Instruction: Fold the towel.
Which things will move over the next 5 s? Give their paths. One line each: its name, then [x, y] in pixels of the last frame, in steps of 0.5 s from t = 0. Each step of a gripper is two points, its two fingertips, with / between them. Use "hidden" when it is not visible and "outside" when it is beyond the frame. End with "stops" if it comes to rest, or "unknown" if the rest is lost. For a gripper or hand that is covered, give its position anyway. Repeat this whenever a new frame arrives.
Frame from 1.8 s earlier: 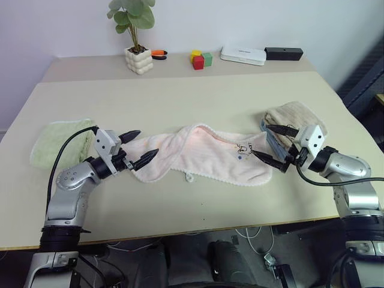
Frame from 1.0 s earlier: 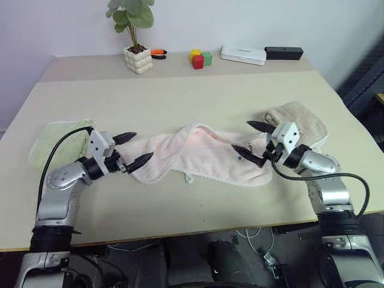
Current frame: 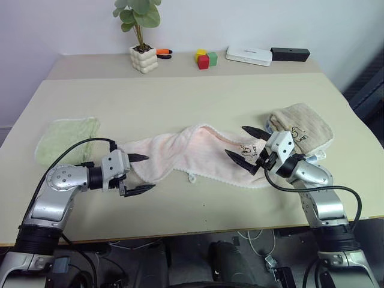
pink towel: [200, 156] [201, 156] [202, 156] [202, 156] [202, 157] [202, 157] [192, 133] [179, 104] [179, 121] [183, 146] [186, 171]
left gripper: [149, 158]/[156, 185] [142, 154]/[146, 169] [134, 150]/[136, 154] [128, 151]/[130, 152] [128, 152]/[129, 153] [127, 153]/[128, 154] [108, 118]/[109, 119] [88, 80]/[90, 81] [85, 108]/[87, 109] [86, 146]/[88, 147] [86, 183]/[88, 184]
right gripper: [241, 127]/[224, 149] [249, 127]/[233, 150] [258, 128]/[242, 151] [260, 130]/[248, 148] [257, 138]/[253, 149] [254, 146]/[257, 151] [261, 119]/[263, 123] [268, 93]/[269, 97] [274, 120]/[275, 126] [281, 153]/[280, 159] [287, 186]/[286, 192]

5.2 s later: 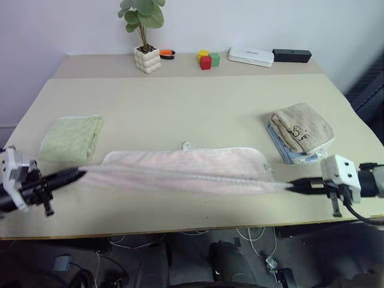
left gripper: [85, 170]/[87, 172] [95, 166]/[97, 167] [105, 162]/[107, 163] [109, 143]/[110, 144] [112, 122]/[113, 123] [127, 123]/[132, 125] [131, 135]/[142, 140] [135, 147]/[152, 155] [131, 137]/[141, 155] [134, 144]/[137, 166] [132, 145]/[136, 169]
right gripper: [287, 182]/[285, 188] [275, 163]/[274, 168] [263, 143]/[263, 147] [257, 134]/[256, 138] [250, 124]/[249, 127] [246, 118]/[239, 123] [260, 113]/[244, 123] [274, 108]/[248, 122] [275, 157]/[259, 166] [259, 180]/[255, 175] [259, 177]/[256, 170]

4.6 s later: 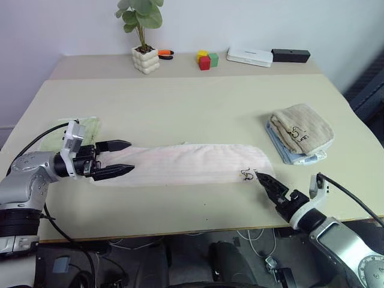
pink towel: [184, 164] [184, 164] [184, 164] [178, 163] [167, 162] [163, 162] [158, 163] stops
left gripper: [132, 144]/[135, 166] [132, 145]/[136, 169] [133, 147]/[137, 172] [131, 147]/[135, 173] [127, 148]/[133, 173] [122, 153]/[129, 178] [118, 157]/[126, 182] [120, 156]/[127, 181] [122, 156]/[129, 180] [123, 158]/[131, 182] [119, 159]/[129, 180]
right gripper: [259, 179]/[255, 172] [259, 176]/[256, 170] [260, 172]/[258, 168] [244, 166]/[242, 163] [218, 159]/[216, 157] [199, 165]/[196, 164] [187, 172]/[184, 174] [189, 160]/[184, 164] [193, 147]/[190, 150] [191, 149]/[190, 151] [188, 158]/[185, 165]

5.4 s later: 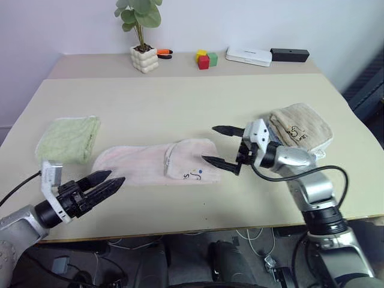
pink towel: [158, 164] [158, 164] [158, 164] [159, 164] [160, 164] [170, 161] [182, 158] [193, 158] [196, 161] stops
left gripper: [112, 171]/[125, 178] [113, 182]/[115, 177] [111, 185]/[109, 166] [104, 184]/[98, 164] [101, 176]/[97, 165] [126, 157]/[126, 153] [158, 140]/[161, 137] [213, 148]/[216, 146] [221, 162]/[225, 162] [214, 150]/[227, 154] [161, 121]/[167, 112]
right gripper: [212, 128]/[202, 156] [229, 142]/[226, 175] [232, 142]/[228, 175] [227, 142]/[223, 175] [227, 139]/[223, 171] [231, 139]/[226, 170] [235, 140]/[229, 169] [254, 141]/[246, 171] [259, 143]/[249, 173] [260, 138]/[249, 167] [253, 131]/[244, 160]

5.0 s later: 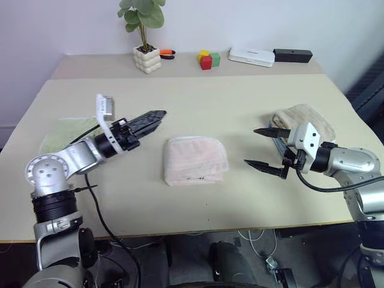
left gripper: [161, 121]/[167, 112] [150, 160]/[156, 149] [162, 168]/[167, 158] [172, 168]/[175, 158] [180, 164]/[184, 156] [181, 162]/[184, 160] [171, 164]/[174, 161] [160, 159]/[165, 151] [164, 124]/[169, 118] [188, 129]/[189, 127] [182, 132]/[183, 129]
right gripper: [253, 131]/[244, 160] [249, 127]/[240, 156] [249, 132]/[240, 162] [249, 135]/[240, 165] [249, 136]/[239, 165] [249, 135]/[239, 165] [249, 135]/[239, 165] [244, 132]/[236, 158] [229, 123]/[225, 132] [207, 127]/[205, 128] [203, 141]/[201, 143]

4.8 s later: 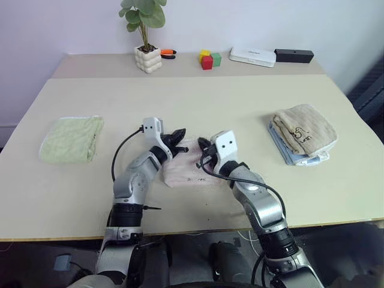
left gripper: [184, 131]/[185, 128] [179, 133]/[180, 131] [181, 126]/[182, 124] [192, 147]/[194, 145] [183, 153]/[185, 151] [158, 145]/[161, 143] [149, 148]/[152, 143] [148, 154]/[152, 146] [159, 160]/[162, 148] [169, 161]/[173, 149] [176, 159]/[180, 151]
right gripper: [200, 137]/[198, 139] [208, 146]/[206, 148] [216, 126]/[213, 128] [213, 139]/[211, 140] [216, 138]/[209, 147] [226, 124]/[209, 145] [234, 133]/[221, 160] [238, 138]/[228, 168] stops

